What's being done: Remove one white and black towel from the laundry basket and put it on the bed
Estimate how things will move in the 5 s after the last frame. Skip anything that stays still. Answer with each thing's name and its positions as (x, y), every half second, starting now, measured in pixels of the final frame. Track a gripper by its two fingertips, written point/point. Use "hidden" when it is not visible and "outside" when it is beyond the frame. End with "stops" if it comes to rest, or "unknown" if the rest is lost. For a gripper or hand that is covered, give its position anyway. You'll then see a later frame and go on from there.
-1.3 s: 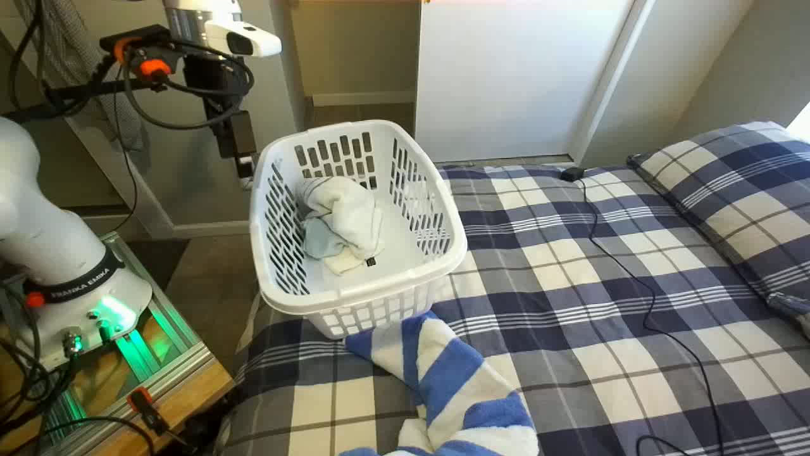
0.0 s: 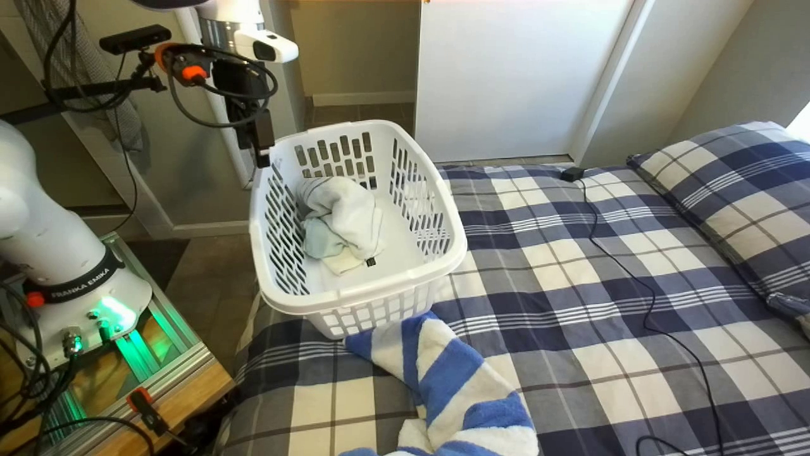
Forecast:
white towel with black stripes: (344, 213) (344, 213) (344, 213) (344, 213) (344, 213) (344, 213) (345, 213) (346, 214) (348, 209) (352, 200) (372, 171)
gripper: (265, 167)/(248, 150) (296, 166)/(281, 147) (311, 181)/(301, 159) (319, 192)/(311, 171) (319, 192)/(311, 171) (314, 199)/(308, 177) (331, 204)/(325, 182) (338, 207)/(336, 195) (338, 200)/(337, 198) (362, 176)/(362, 174) (382, 143)/(381, 141)

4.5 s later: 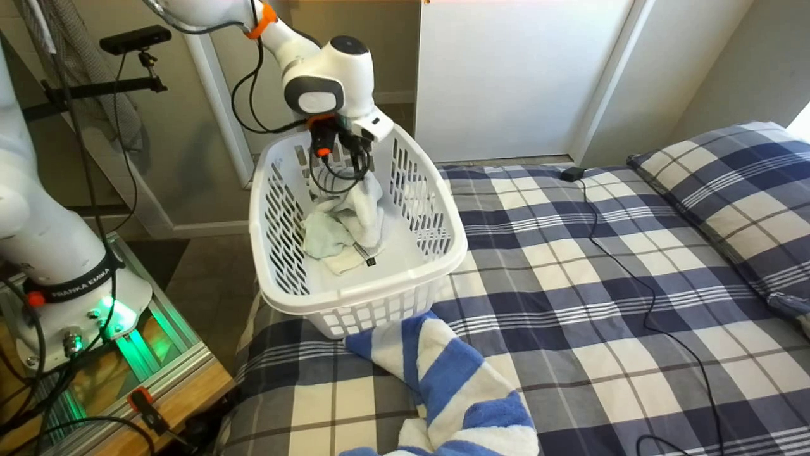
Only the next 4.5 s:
white towel with black stripes: (351, 201) (371, 173) (391, 148) (412, 146) (430, 151) (446, 175) (477, 210) (507, 246) (519, 290) (518, 349)
gripper: (361, 179)/(360, 177) (381, 145)/(380, 143) (403, 103)/(402, 101) (435, 95)/(434, 93) (436, 98)/(435, 95) (472, 137)/(471, 134) (537, 163)/(538, 159) (556, 185)/(558, 181) (534, 241)/(535, 238) (531, 303)/(540, 288)

